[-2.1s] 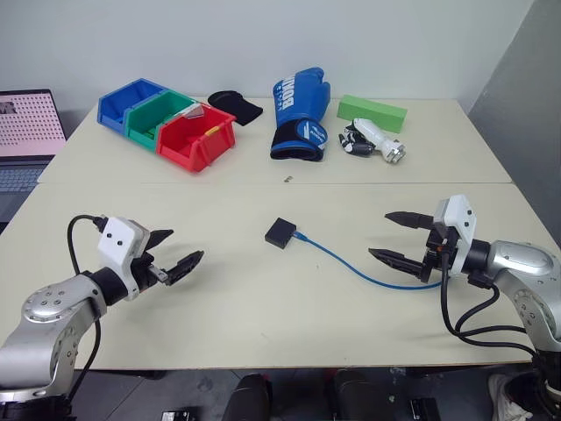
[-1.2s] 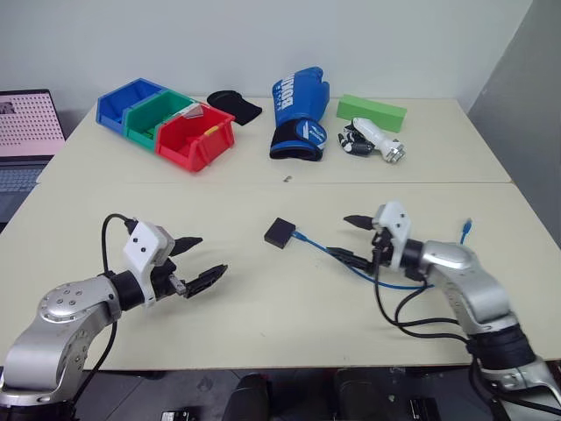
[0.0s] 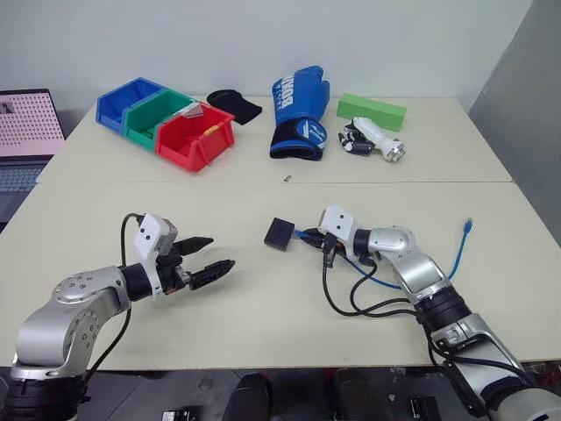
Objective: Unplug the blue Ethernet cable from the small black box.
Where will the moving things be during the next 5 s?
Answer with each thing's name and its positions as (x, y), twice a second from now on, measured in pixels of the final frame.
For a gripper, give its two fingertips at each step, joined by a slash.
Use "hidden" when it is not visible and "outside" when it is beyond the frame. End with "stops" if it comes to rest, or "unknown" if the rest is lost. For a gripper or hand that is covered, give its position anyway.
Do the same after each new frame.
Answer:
small black box: (280, 234) (259, 248) (252, 253) (254, 254) (257, 255) (260, 262) stops
blue Ethernet cable: (393, 281) (377, 262) (374, 261) (374, 261) (377, 265) stops
left gripper: (214, 239)/(235, 261) (242, 243)/(255, 259) (250, 245)/(259, 255) (251, 249)/(256, 254) (257, 251)/(259, 257) (259, 257)/(262, 265) stops
right gripper: (302, 232)/(299, 237) (281, 231)/(283, 239) (275, 233)/(277, 242) (275, 233)/(278, 243) (275, 229)/(276, 261) (277, 238)/(275, 264) (279, 248)/(276, 271) (277, 248)/(273, 269) (277, 245)/(273, 265) (277, 246)/(273, 260) (277, 250)/(275, 257)

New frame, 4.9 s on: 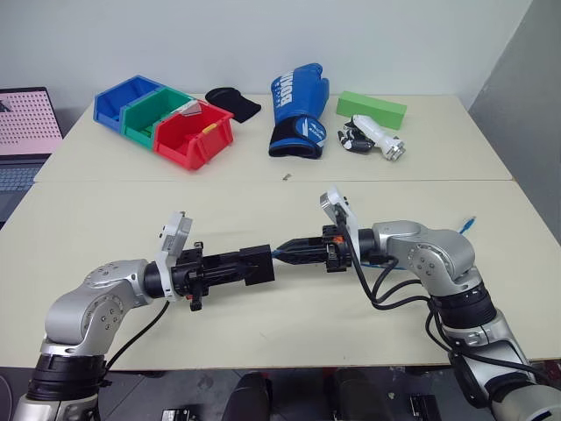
small black box: (257, 265) (259, 266) (263, 264) (303, 244) (308, 245) (308, 245) (293, 240) (282, 237) (276, 237) stops
blue Ethernet cable: (377, 265) (380, 266) (383, 271) (404, 279) (413, 282) (414, 282) (402, 268) (393, 257) (388, 253) stops
left gripper: (255, 259)/(259, 267) (257, 261)/(262, 269) (260, 257)/(265, 265) (252, 255)/(255, 257) (241, 252)/(243, 254) (239, 253)/(240, 255) (244, 246)/(246, 252) (249, 240)/(253, 250) (262, 240)/(264, 248) (259, 239)/(263, 245) (250, 240)/(255, 251)
right gripper: (276, 249)/(274, 256) (280, 251)/(278, 258) (287, 251)/(285, 258) (305, 230)/(302, 237) (326, 230)/(317, 250) (325, 240)/(319, 253) (310, 232)/(307, 243) (299, 225)/(298, 234) (292, 222)/(292, 232) stops

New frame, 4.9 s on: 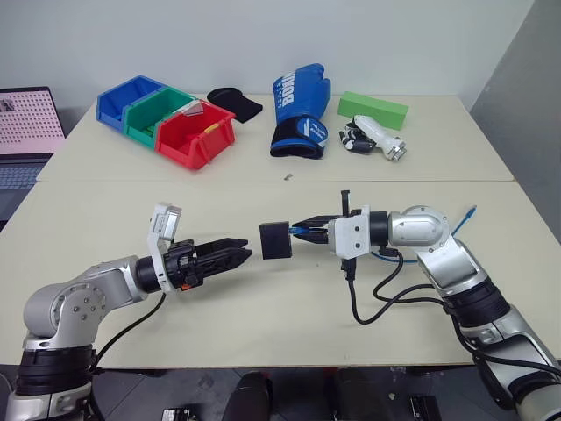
small black box: (275, 240) (265, 238) (264, 239) (268, 240) (268, 249) (272, 260) (270, 257) (266, 258) (257, 254) (248, 251) (231, 222)
blue Ethernet cable: (387, 255) (382, 253) (380, 254) (383, 259) (378, 265) (384, 271) (382, 269) (384, 271) (392, 280) (402, 273) (411, 263)
left gripper: (248, 241)/(253, 252) (259, 234)/(266, 244) (263, 231)/(270, 239) (265, 231)/(271, 236) (268, 239)/(272, 244) (273, 250)/(277, 256) (270, 247)/(274, 254) (266, 248)/(271, 255) (258, 244)/(261, 252) (249, 240)/(252, 249) (232, 213)/(236, 221)
right gripper: (291, 225)/(293, 235) (283, 222)/(285, 233) (283, 223)/(285, 234) (285, 224)/(286, 235) (292, 219)/(292, 248) (293, 237)/(290, 259) (289, 245)/(285, 260) (293, 249)/(289, 258) (305, 255)/(302, 262) (325, 224)/(323, 228) (350, 195)/(340, 204)

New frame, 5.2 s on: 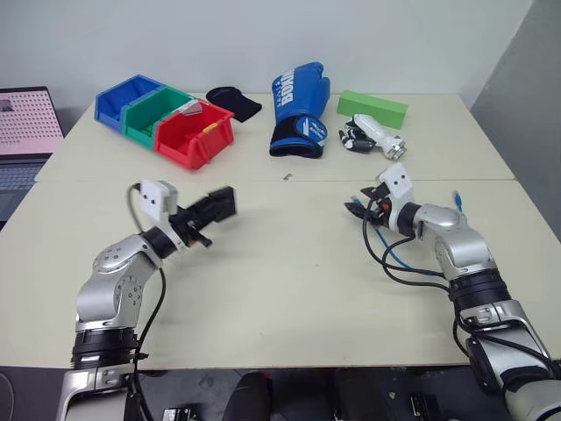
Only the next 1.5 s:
small black box: (222, 203) (190, 199) (180, 207) (173, 214)
left gripper: (223, 196)/(228, 203) (177, 196)/(194, 202) (152, 211)/(182, 216) (139, 226)/(179, 237)
right gripper: (360, 190)/(344, 204) (337, 191)/(322, 214) (327, 200)/(313, 228) (330, 208)/(317, 237)

